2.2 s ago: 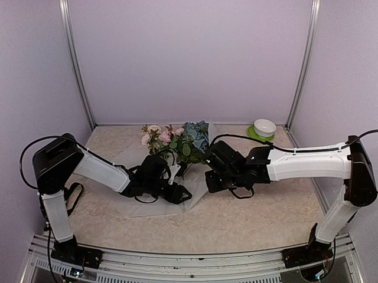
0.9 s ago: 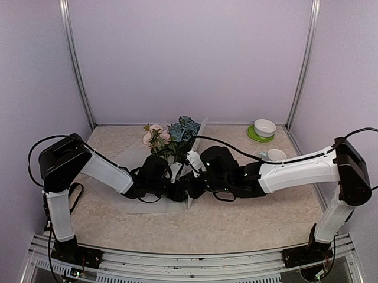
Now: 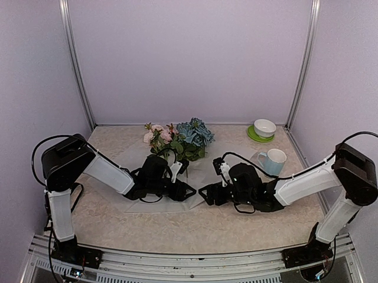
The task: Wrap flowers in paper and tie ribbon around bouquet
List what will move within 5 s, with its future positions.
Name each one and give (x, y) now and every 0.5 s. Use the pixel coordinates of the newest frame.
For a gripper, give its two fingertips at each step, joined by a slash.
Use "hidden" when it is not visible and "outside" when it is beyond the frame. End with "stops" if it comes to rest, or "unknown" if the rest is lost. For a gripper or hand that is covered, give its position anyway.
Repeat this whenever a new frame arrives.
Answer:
white wrapping paper: (171, 172) (172, 172) (173, 173) (174, 173) (174, 174) (172, 174) (165, 175) (162, 175) (167, 176) (171, 177) (173, 178)
pink flower bunch: (162, 144) (162, 145) (161, 145) (161, 146) (166, 145) (170, 144) (172, 143) stops
blue flower bunch: (193, 141) (193, 142) (194, 142) (195, 143) (196, 142) (197, 143) (197, 144) (198, 145) (201, 145) (204, 146) (205, 146)
robot's left gripper: (186, 189)/(194, 193) (186, 189)/(194, 193) (177, 187)/(187, 191) (163, 193)/(175, 197) (172, 190)/(185, 194) (174, 190)/(186, 194) (170, 188)/(182, 192) (173, 152)/(187, 158) (149, 181)/(162, 186) (160, 186)/(170, 193) (177, 189)/(187, 196)
robot's right gripper: (200, 191)/(214, 187) (209, 192)/(213, 191) (215, 195)/(215, 195) (215, 195)/(216, 195) (215, 189)/(216, 189) (194, 194)/(194, 194) (190, 195)/(190, 195) (187, 199)/(187, 199) (195, 198)/(195, 198) (202, 197)/(202, 197) (204, 198)/(205, 198)

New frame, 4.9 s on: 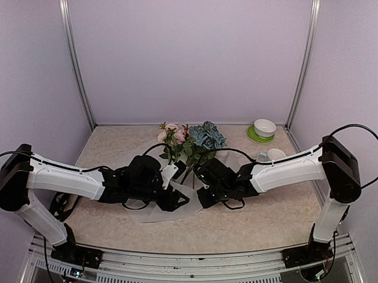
white wrapping paper: (173, 178) (174, 178) (175, 178) (176, 179) (177, 180) (177, 178) (180, 177) stops
robot's left gripper: (179, 192)/(188, 200) (179, 190)/(189, 197) (180, 189)/(190, 197) (168, 175)/(181, 184) (166, 189)/(174, 195) (181, 180)/(181, 180) (183, 191)/(183, 191) (187, 188)/(187, 188) (185, 184)/(185, 184) (185, 185)/(185, 185) (178, 180)/(185, 185)
robot's right gripper: (202, 196)/(203, 196) (206, 203)/(221, 199) (214, 193)/(226, 192) (222, 193)/(224, 193) (223, 193)/(225, 193) (226, 196)/(230, 196) (232, 200)/(243, 198) (230, 189)/(245, 183) (204, 194)/(216, 188) (204, 193)/(214, 186) (202, 206)/(204, 205)

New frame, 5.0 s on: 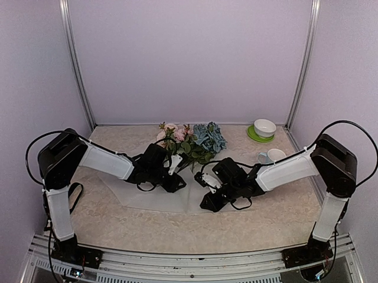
robot's left gripper: (178, 180)/(185, 185) (169, 163)/(175, 165) (166, 178)/(170, 180) (175, 184)/(180, 186) (156, 168)/(165, 171) (163, 201)/(169, 204) (142, 208)/(149, 209) (129, 208)/(136, 208) (187, 186)/(194, 188) (199, 195)/(205, 197) (200, 195)/(206, 197)
robot's right gripper: (202, 206)/(204, 205) (202, 206)/(203, 205) (202, 206)/(203, 205) (203, 206)/(205, 204) (203, 206)/(205, 204) (203, 205)/(205, 204) (204, 205)/(206, 204) (205, 206)/(207, 204) (206, 205)/(208, 204) (211, 202)/(214, 201) (233, 204)/(252, 204)

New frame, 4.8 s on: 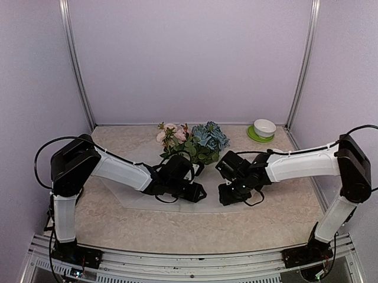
white wrapping paper: (184, 177) (184, 177) (184, 177) (182, 176) (178, 174) (176, 173) (175, 173) (180, 174) (184, 175) stops
robot's right gripper: (220, 200)/(230, 198) (242, 196)/(262, 200) (244, 186)/(256, 191) (250, 186)/(250, 186) (241, 165)/(241, 166) (232, 159)/(232, 159) (223, 178)/(230, 180) (230, 191)/(240, 193) (237, 197)/(245, 200) (220, 201)/(225, 201) (222, 202)/(225, 202)

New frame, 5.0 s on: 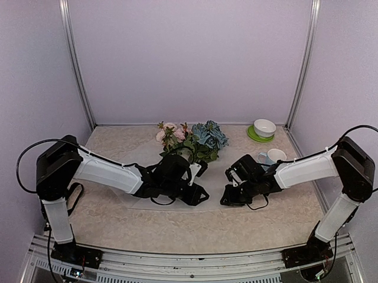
light blue mug: (273, 162) (273, 161) (273, 161) (266, 158) (254, 155) (251, 153) (251, 153) (253, 153) (255, 152) (258, 151) (261, 150)
robot's left gripper: (200, 193)/(208, 197) (192, 194)/(200, 199) (193, 194)/(201, 199) (194, 194)/(202, 199) stops
robot's right gripper: (222, 202)/(226, 202) (224, 200)/(228, 200) (254, 186)/(262, 190) (252, 178)/(261, 186) (254, 181)/(262, 188) (259, 167)/(267, 172) (227, 150)/(234, 149) (242, 155)/(248, 154) (250, 155)/(256, 154) (249, 173)/(258, 174) (244, 189)/(253, 193)

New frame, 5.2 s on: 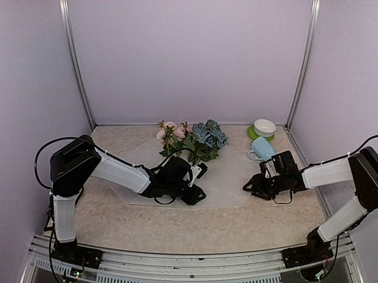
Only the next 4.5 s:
white wrapping paper: (187, 172) (187, 172) (187, 172) (181, 172) (180, 171) (181, 169) (179, 169) (168, 169) stops
pink flower bunch: (174, 141) (174, 141) (174, 141) (172, 140) (174, 140) (179, 139) (183, 139) stops
robot's left gripper: (197, 193)/(204, 198) (197, 193)/(204, 198) (197, 192)/(204, 197) (190, 189)/(198, 194) (191, 189)/(199, 193) (193, 188)/(201, 193) (197, 187)/(205, 192) (198, 186)/(206, 190) (196, 186)/(203, 189) (190, 186)/(197, 188)
robot's right gripper: (244, 188)/(253, 193) (246, 184)/(252, 192) (249, 187)/(250, 187) (251, 180)/(251, 180) (245, 172)/(245, 172) (246, 174)/(247, 174) (236, 164)/(236, 164) (203, 151)/(203, 151) (189, 150)/(189, 150) (193, 152)/(193, 152)

